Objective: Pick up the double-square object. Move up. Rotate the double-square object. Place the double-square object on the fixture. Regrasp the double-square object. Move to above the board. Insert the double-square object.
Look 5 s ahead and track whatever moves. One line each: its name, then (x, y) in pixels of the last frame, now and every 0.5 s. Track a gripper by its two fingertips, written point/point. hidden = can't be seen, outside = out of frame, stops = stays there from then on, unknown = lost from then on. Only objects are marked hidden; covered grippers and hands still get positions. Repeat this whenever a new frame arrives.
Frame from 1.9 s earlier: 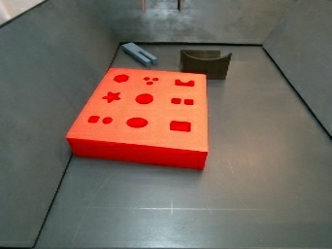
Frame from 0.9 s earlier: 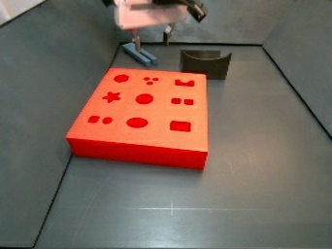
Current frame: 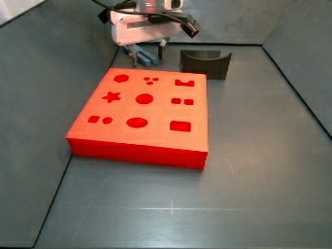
blue double-square peg: (140, 54) (140, 53) (140, 53) (140, 46) (140, 32) (142, 24) (146, 25) (152, 26) (157, 28) (161, 29) (164, 31)
gripper: (160, 59)/(138, 64) (155, 60)/(144, 63) (154, 60)/(144, 62) (154, 52)/(144, 55) (155, 40)/(144, 42) (155, 32)/(142, 33) (155, 33)/(142, 33) (155, 34)/(142, 32) (154, 34)/(143, 31) (152, 35)/(145, 31) (150, 35)/(147, 31)

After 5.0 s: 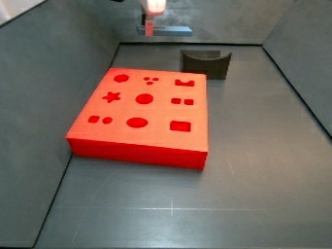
blue double-square peg: (164, 31) (165, 34) (164, 36) (162, 38) (156, 38) (151, 39) (147, 41) (147, 57) (148, 64) (148, 67) (148, 68)
gripper: (150, 35)/(147, 31) (148, 35)/(149, 31) (146, 35)/(152, 31) (144, 34)/(153, 31) (143, 34)/(155, 32) (142, 33)/(155, 33) (142, 34)/(155, 35) (142, 51)/(155, 52) (138, 62)/(161, 63) (136, 53)/(163, 53) (134, 34)/(164, 35)

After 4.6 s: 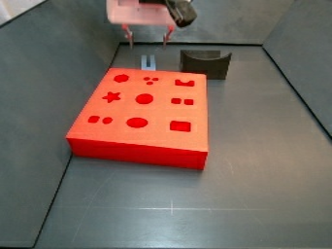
gripper: (135, 48)/(163, 49) (134, 30)/(164, 31) (134, 33)/(162, 31) (136, 35)/(159, 29) (140, 37)/(156, 28) (145, 38)/(151, 27) (150, 38)/(146, 27) (155, 38)/(142, 27) (159, 37)/(137, 28) (162, 35)/(134, 30) (163, 33)/(133, 31)

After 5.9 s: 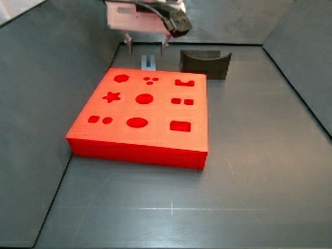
blue double-square peg: (148, 68) (148, 68) (148, 68) (148, 68) (148, 68) (148, 68) (148, 68) (148, 68) (148, 68) (147, 60) (145, 50)
gripper: (162, 57)/(134, 55) (162, 65)/(136, 62) (162, 65)/(136, 62) (162, 65)/(136, 62) (162, 65)/(136, 62) (162, 65)/(136, 62) (162, 65)/(136, 62) (162, 65)/(136, 62) (162, 65)/(136, 62) (155, 59)/(143, 59) (156, 45)/(143, 44)

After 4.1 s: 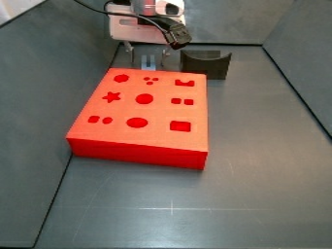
blue double-square peg: (148, 68) (147, 58) (146, 47) (149, 30) (153, 13) (162, 3) (180, 3) (194, 3) (204, 1) (208, 1) (209, 5)
gripper: (162, 65)/(136, 62) (155, 57)/(143, 56) (156, 43)/(143, 42) (156, 24)/(142, 24) (155, 2)/(140, 2) outside outside outside (210, 2)/(195, 3) (216, 3)/(200, 3) (214, 13)/(199, 13)

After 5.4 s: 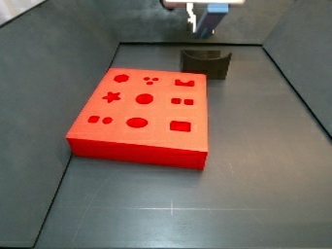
blue double-square peg: (211, 21) (210, 35) (208, 49) (208, 55) stops
gripper: (211, 36)/(197, 36) (210, 58)/(197, 58) (218, 63)/(190, 63) (223, 44)/(193, 44) (228, 24)/(195, 24) outside outside outside outside outside outside

